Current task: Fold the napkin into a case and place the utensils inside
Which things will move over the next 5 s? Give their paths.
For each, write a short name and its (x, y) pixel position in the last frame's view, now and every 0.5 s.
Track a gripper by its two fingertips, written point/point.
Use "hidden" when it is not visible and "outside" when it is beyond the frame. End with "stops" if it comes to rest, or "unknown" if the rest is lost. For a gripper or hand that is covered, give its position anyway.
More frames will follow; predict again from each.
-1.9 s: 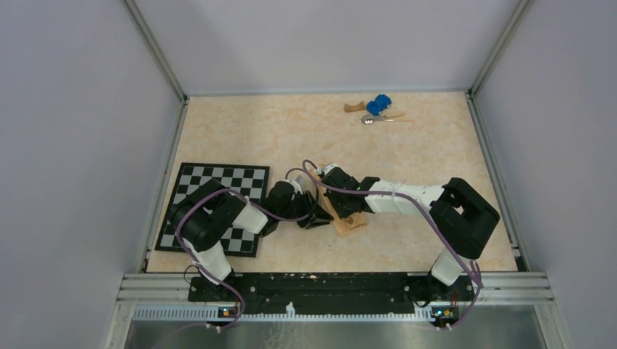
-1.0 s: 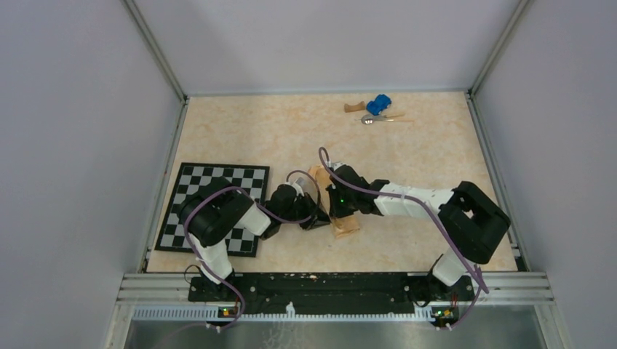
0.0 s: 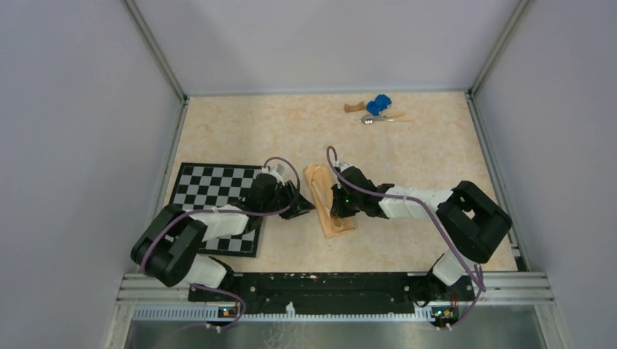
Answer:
robot's left gripper: (310, 209)/(314, 206) (326, 221)/(326, 221) (327, 221)/(327, 221) (326, 222)/(326, 222) (310, 224)/(311, 224) (316, 179)/(316, 179) (316, 188)/(316, 188) stops
robot's right gripper: (331, 213)/(331, 213) (331, 215)/(331, 215) (327, 213)/(327, 213) (324, 214)/(324, 214) (322, 211)/(322, 211) (322, 212)/(322, 212) (326, 214)/(329, 213) (327, 220)/(334, 218) (316, 209)/(325, 205) (323, 229)/(338, 220) (314, 216)/(326, 207)

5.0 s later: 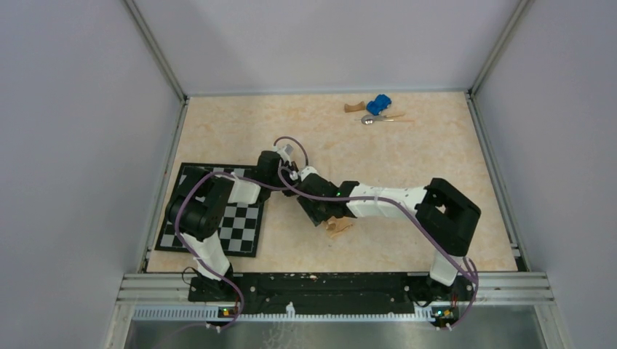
orange napkin: (326, 202) (323, 201) (316, 205) (310, 214) (314, 217) (325, 218) (329, 216) (326, 212) stops
robot's left gripper: (313, 189)/(313, 189) (312, 189)/(312, 189) (284, 172)/(294, 169) (250, 172)/(264, 169) (272, 182)/(283, 178) (308, 190)/(318, 186) (312, 187)/(320, 183) (316, 175)/(325, 173) (316, 180)/(325, 177) (321, 177)/(329, 174) (318, 164)/(329, 162)
robot's right gripper: (314, 217)/(326, 208) (315, 214)/(319, 212) (318, 215)/(318, 215) (292, 223)/(292, 223) (322, 219)/(322, 219) (340, 208)/(346, 209) (342, 235)/(347, 234) (332, 232)/(338, 231) (329, 238)/(336, 236) (328, 244)/(334, 242) (332, 236)/(340, 233)

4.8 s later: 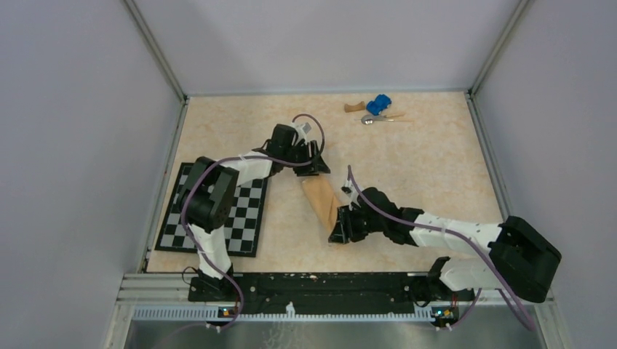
metal spoon: (379, 120) (379, 120) (379, 120) (379, 120) (379, 120) (379, 120) (379, 121) (378, 126) (377, 131) (374, 135) (371, 138)
thin chopstick: (391, 121) (391, 121) (391, 121) (391, 121) (391, 121) (388, 132) (384, 146) (379, 154) (374, 163) (367, 169) (359, 174)
thin chopstick: (386, 117) (386, 117) (386, 117) (386, 117) (386, 117) (386, 117) (385, 117) (381, 122) (377, 126) hidden hidden
robot's left gripper: (319, 173)/(329, 170) (309, 169)/(320, 168) (301, 183)/(313, 184) (297, 197)/(310, 200) (298, 203)/(310, 206) stops
robot's right gripper: (329, 239)/(337, 237) (340, 239)/(348, 237) (349, 176)/(366, 176) (389, 120)/(404, 132) (398, 109)/(403, 113) (396, 106)/(398, 108) (386, 115)/(388, 117) (380, 132)/(386, 136) (384, 140)/(397, 141) (378, 141)/(383, 139) (379, 143)/(379, 143)

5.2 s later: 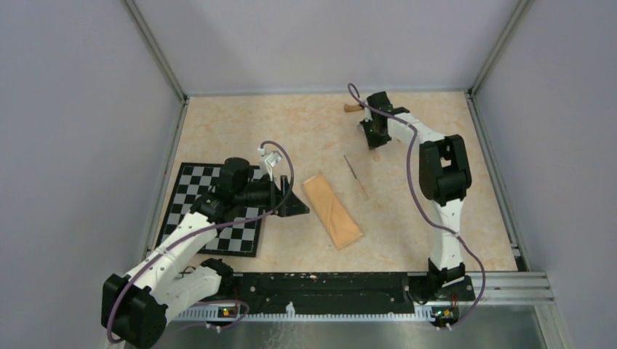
metal spoon: (369, 140) (347, 145) (324, 151) (316, 157) (324, 181) (334, 206) (336, 215) (346, 224) (358, 232) (350, 224) (343, 219)
thin chopstick: (356, 176) (349, 178) (343, 180) stops
robot's left gripper: (297, 206)/(309, 209) (315, 192)/(322, 193) (323, 188)/(326, 189) (313, 183)/(313, 183) (294, 201)/(294, 201) (297, 213)/(297, 213) (299, 215)/(299, 215) (292, 189)/(304, 204) (302, 180)/(312, 180) (309, 184)/(311, 184) (305, 190)/(306, 190)
robot's right gripper: (372, 148)/(372, 147) (325, 160)/(326, 160) (314, 168)/(315, 168) (316, 180)/(322, 179) (356, 154)/(374, 147) (349, 194)/(358, 191) (351, 215)/(354, 214) (372, 241)/(372, 241) (374, 246)/(374, 247) (366, 238)/(366, 238) (356, 236)/(356, 236)

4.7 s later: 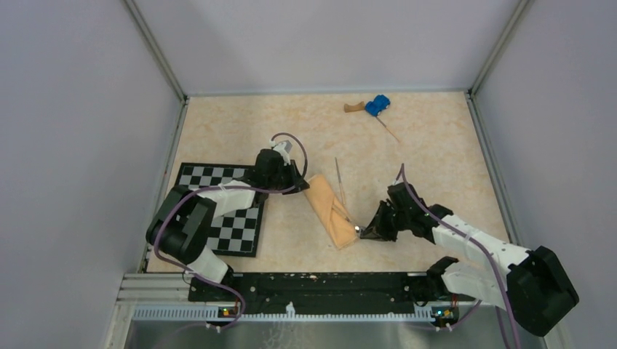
metal spoon: (347, 221) (340, 217) (333, 216) (329, 215) (329, 218) (331, 223) stops
robot's left gripper: (307, 186)/(308, 185) (303, 193)/(304, 193) (303, 195)/(303, 195) (303, 198)/(304, 197) (299, 195)/(301, 195) (295, 192)/(300, 192) (296, 196)/(301, 195) (295, 197)/(301, 196) (293, 193)/(307, 193) stops
robot's right gripper: (362, 236)/(362, 236) (352, 233)/(352, 233) (341, 232)/(341, 232) (335, 232)/(335, 233) (338, 236)/(338, 236) (337, 235)/(350, 240) (337, 235)/(344, 237) (334, 233)/(344, 235) (358, 171)/(380, 172) (385, 123)/(398, 122) (386, 132)/(386, 132)

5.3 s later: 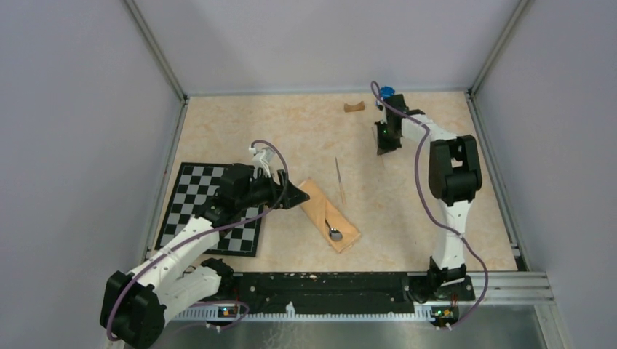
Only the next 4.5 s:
thin chopstick: (340, 181) (340, 181) (340, 181) (340, 181) (338, 181) (338, 182) (334, 182) (322, 181) stops
thin chopstick: (378, 146) (347, 182) (345, 181) (345, 180) (342, 180) (341, 182) (339, 182) (331, 179) (333, 180) (340, 182)
robot's right gripper: (378, 154)/(378, 154) (348, 189)/(348, 189) (346, 188)/(347, 188) (342, 184)/(349, 184) (333, 185)/(344, 184) (337, 188)/(342, 187) (340, 188)/(340, 188) (343, 188)/(348, 188) (331, 185)/(335, 184) (339, 183)/(339, 183)

